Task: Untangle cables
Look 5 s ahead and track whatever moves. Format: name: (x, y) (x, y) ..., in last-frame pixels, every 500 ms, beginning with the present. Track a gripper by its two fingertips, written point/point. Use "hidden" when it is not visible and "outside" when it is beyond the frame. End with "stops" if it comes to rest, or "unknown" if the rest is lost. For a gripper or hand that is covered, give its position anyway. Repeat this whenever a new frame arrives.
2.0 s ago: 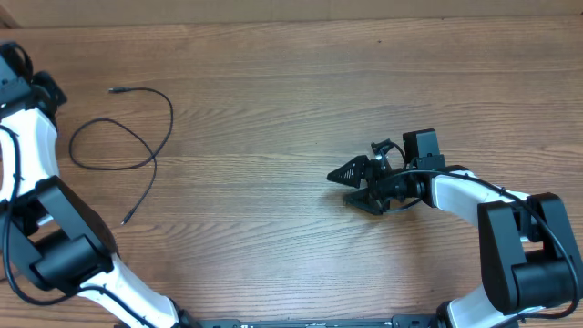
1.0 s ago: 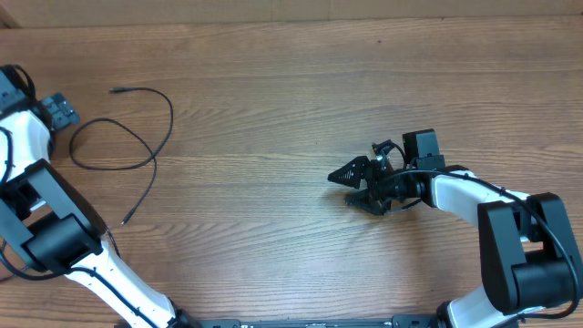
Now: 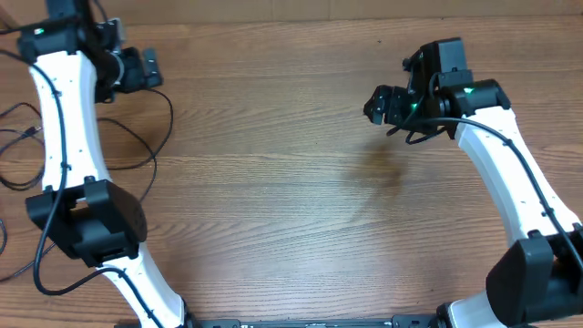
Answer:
robot's left gripper: (122, 93)/(165, 80) (178, 110)/(224, 108) (204, 173)/(251, 176) (205, 175)/(252, 177) (205, 176)/(252, 177) (206, 165)/(253, 167) (201, 167)/(248, 175) (186, 170)/(237, 184) (185, 184)/(234, 197) (187, 188)/(235, 201) (187, 188)/(235, 201)
robot's right gripper: (369, 110)/(404, 119) (382, 112)/(421, 120) (381, 117)/(425, 125) stops

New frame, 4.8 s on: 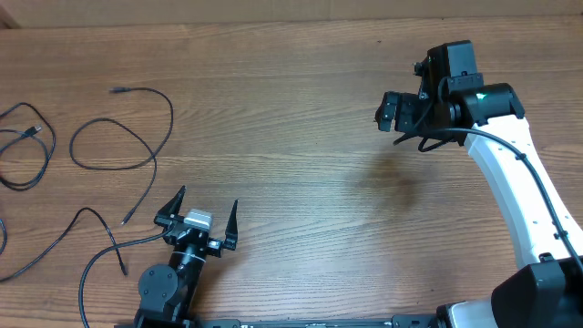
robot's right gripper: (381, 117)/(425, 126) (381, 117)/(425, 126) (381, 117)/(425, 126) (381, 118)/(425, 127) (391, 89)/(437, 96) (407, 107)/(454, 101) (406, 172)/(451, 159) (401, 184)/(446, 173) (398, 192)/(443, 181) (402, 190)/(447, 181) (414, 185)/(461, 182)

